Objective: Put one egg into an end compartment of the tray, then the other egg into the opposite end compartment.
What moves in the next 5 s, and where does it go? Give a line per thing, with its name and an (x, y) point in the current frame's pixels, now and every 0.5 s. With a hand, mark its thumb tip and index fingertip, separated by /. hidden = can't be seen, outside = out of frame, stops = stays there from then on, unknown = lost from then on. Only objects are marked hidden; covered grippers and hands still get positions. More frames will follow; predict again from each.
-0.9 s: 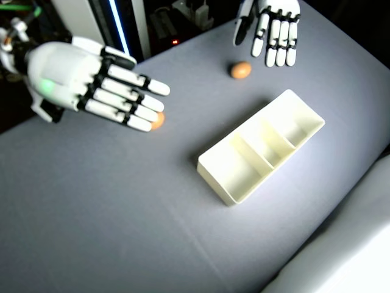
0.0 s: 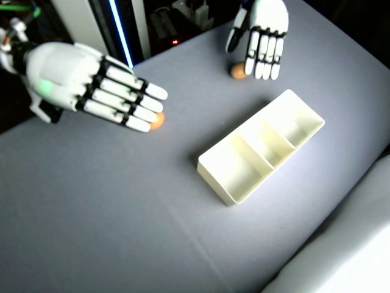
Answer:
brown egg: (241, 70) (239, 68) (261, 57) (284, 89) (286, 116) (282, 125) (283, 125) (285, 125) (286, 124) (292, 126) (297, 130)
brown egg: (153, 120) (153, 120) (153, 120) (153, 120) (153, 120) hidden hidden hidden hidden hidden (248, 174)
left robot hand: (132, 73)/(166, 95) (131, 78)/(164, 99) (130, 78)/(163, 101) (132, 78)/(164, 101) (133, 75)/(167, 95) (142, 79)/(176, 94) (156, 90)/(186, 100) (169, 101)/(196, 106) (206, 130)/(228, 132) (232, 144)/(263, 157) (222, 109)/(267, 132)
right robot hand: (229, 51)/(248, 73) (238, 63)/(239, 81) (263, 53)/(265, 69) (285, 81)/(292, 99) (278, 89)/(304, 112) (267, 80)/(303, 102) (267, 66)/(299, 86) (266, 53)/(295, 69) (264, 51)/(292, 67) (262, 53)/(290, 69) (263, 49)/(295, 61)

